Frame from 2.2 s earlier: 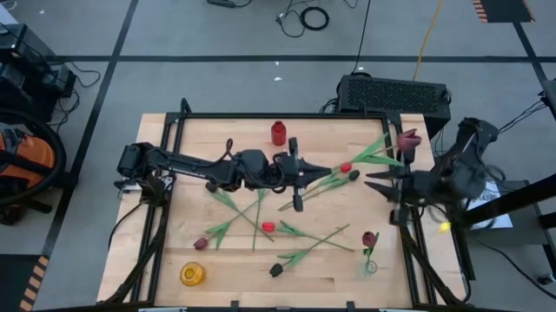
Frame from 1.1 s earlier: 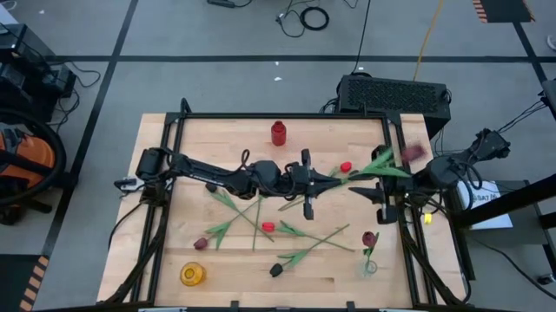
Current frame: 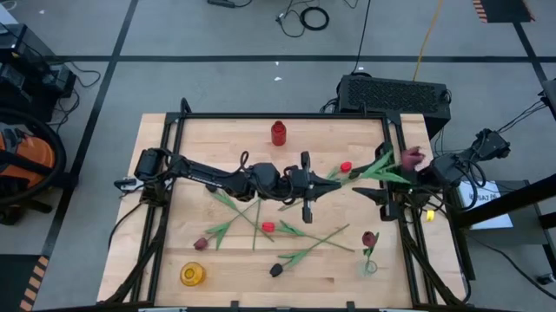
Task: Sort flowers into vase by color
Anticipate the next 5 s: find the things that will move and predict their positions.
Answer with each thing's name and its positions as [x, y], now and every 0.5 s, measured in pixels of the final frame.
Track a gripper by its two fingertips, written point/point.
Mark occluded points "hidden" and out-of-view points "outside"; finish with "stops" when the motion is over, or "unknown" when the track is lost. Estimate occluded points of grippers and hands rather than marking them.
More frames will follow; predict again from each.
purple tulip with green leaves: [381, 170] [379, 173] [395, 166] [404, 184] [413, 202] [417, 219] [414, 237] [412, 255] [405, 263] [393, 257] [394, 253]
robot's left gripper: [340, 185]/[340, 186] [340, 185]/[340, 187] [326, 196]/[327, 211] [300, 207]/[301, 222] [298, 210]/[300, 225] [297, 213]/[299, 229] [300, 208]/[303, 224] stops
robot's right gripper: [352, 188]/[351, 171] [352, 180]/[352, 179] [373, 182]/[373, 182] [391, 199]/[391, 199] [398, 217]/[398, 217] [409, 246]/[409, 246] [402, 263]/[402, 263] [396, 270]/[396, 270] [390, 268]/[388, 264] [394, 266]/[388, 255] [405, 259]/[397, 248]

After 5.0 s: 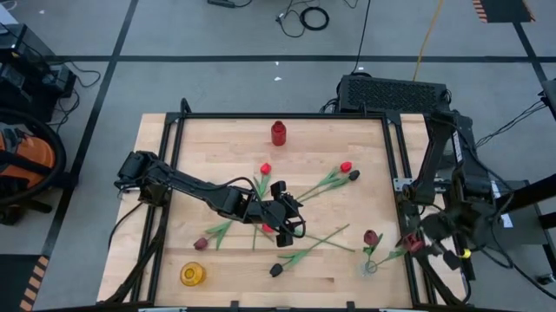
robot's left gripper: [303, 205]/[305, 221] [303, 205]/[305, 221] [304, 204]/[307, 219] [306, 203]/[308, 218] [308, 207]/[308, 223] [293, 199]/[295, 215] [279, 201]/[283, 216] [274, 207]/[277, 222] [271, 215]/[275, 231] [272, 210]/[275, 225] [270, 207]/[274, 222]
robot's right gripper: [405, 259]/[397, 248] [409, 254]/[393, 233] [402, 211]/[388, 186] [386, 182]/[388, 157] [366, 190]/[373, 168] [349, 198]/[357, 176] [343, 199]/[351, 176] [353, 220]/[351, 195] [353, 205]/[352, 185] [349, 171]/[353, 161] [319, 182]/[320, 172]

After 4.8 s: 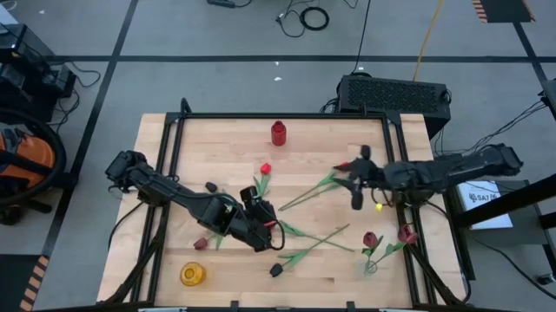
purple tulip with green leaves: [227, 224] [227, 224] [227, 224] [227, 224] [227, 224] [228, 222] [231, 216] [238, 199] [249, 191] [257, 190] [257, 187]
robot's left gripper: [272, 207]/[276, 222] [253, 204]/[259, 218] [235, 204]/[241, 216] [228, 215]/[234, 228] [230, 215]/[234, 224] [230, 217]/[230, 218] [237, 217]/[238, 218] [243, 197]/[243, 198] [253, 188]/[253, 189] [259, 188]/[259, 189] [259, 187]/[259, 188]
robot's right gripper: [331, 179]/[333, 169] [309, 183]/[309, 173] [305, 184]/[305, 175] [305, 184]/[305, 175] [306, 186]/[306, 176] [306, 186]/[306, 177] [305, 184]/[305, 175] [302, 182]/[303, 172] [302, 186]/[302, 171] [303, 184]/[303, 172] [303, 179]/[303, 178]

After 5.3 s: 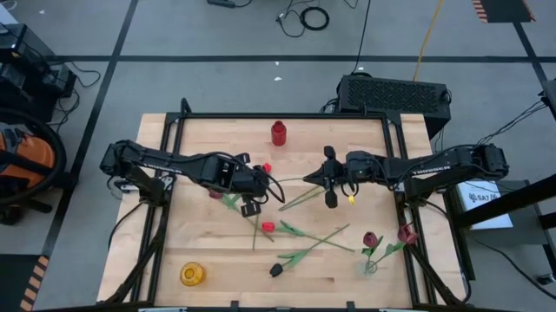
purple tulip with green leaves: [257, 185] [267, 180] [277, 175] [284, 183] [287, 211] [288, 216] [288, 217] [268, 195] [282, 177] [300, 171] [299, 173]
robot's left gripper: [259, 183]/[260, 187] [245, 169]/[253, 183] [267, 218]/[271, 237] [287, 198]/[294, 216] [310, 205]/[313, 220] [307, 203]/[311, 216] [309, 209]/[309, 210] [290, 184]/[291, 185] [291, 180]/[291, 181] [309, 176]/[309, 177] [305, 180]/[305, 181]
robot's right gripper: [303, 179]/[303, 179] [307, 175]/[307, 175] [325, 170]/[325, 170] [350, 187]/[350, 187] [348, 200]/[348, 200] [348, 200]/[348, 200] [348, 201]/[348, 200] [340, 193]/[337, 181] [336, 181]/[336, 168] [320, 185]/[321, 171] [306, 188]/[307, 174]

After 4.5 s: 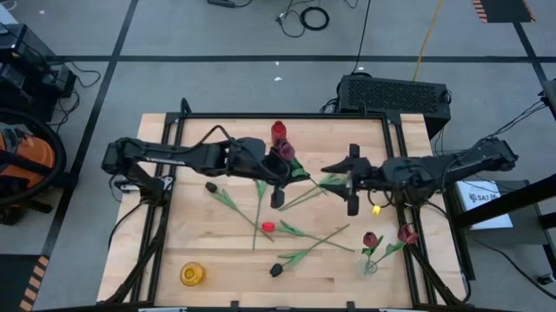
purple tulip with green leaves: [300, 171] [299, 173] [299, 176] [301, 177] [310, 176] [322, 170] [325, 173] [326, 177] [331, 188] [335, 192] [332, 183]
robot's left gripper: [309, 176]/[309, 177] [305, 180]/[305, 181] [304, 181]/[304, 182] [305, 181]/[305, 182] [298, 183]/[299, 197] [295, 190]/[299, 205] [325, 192]/[329, 206] [328, 194]/[331, 204] [328, 201]/[328, 201] [316, 199]/[316, 199] [315, 204]/[315, 205]
robot's right gripper: [320, 185]/[321, 171] [306, 188]/[307, 174] [302, 189]/[302, 182] [301, 186]/[301, 185] [307, 186]/[307, 186] [319, 183]/[319, 183] [322, 188]/[322, 188] [321, 190]/[321, 190] [320, 192]/[320, 191] [324, 203]/[323, 195] [327, 196]/[326, 193]

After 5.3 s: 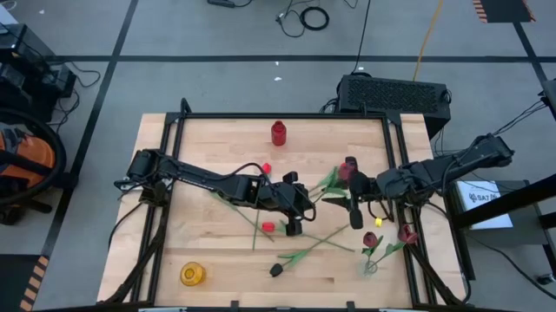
purple tulip with green leaves: [392, 249] [392, 249] [392, 249] [392, 249] [392, 249] [392, 249] [392, 250] [393, 253] [395, 256] [397, 259] [401, 260]
purple tulip with green leaves: [333, 184] [334, 184] [341, 185] [355, 185] [365, 193] [375, 200] [379, 208] [374, 217] [370, 225] [365, 230] [361, 230]
robot's left gripper: [314, 205]/[314, 206] [312, 204]/[312, 205] [312, 205]/[312, 210] [306, 204]/[307, 216] [304, 204]/[304, 216] [302, 208]/[303, 220] [302, 207]/[304, 219] [302, 206]/[304, 219] [302, 206]/[304, 219] [303, 206]/[304, 219] [321, 205]/[323, 217]
robot's right gripper: [322, 199]/[322, 191] [320, 197]/[320, 190] [325, 192]/[325, 191] [356, 192]/[356, 191] [380, 188]/[380, 188] [375, 213]/[375, 213] [374, 225]/[374, 225] [374, 233]/[374, 233] [373, 237]/[373, 236] [381, 243]/[379, 233] [383, 232]/[381, 221]

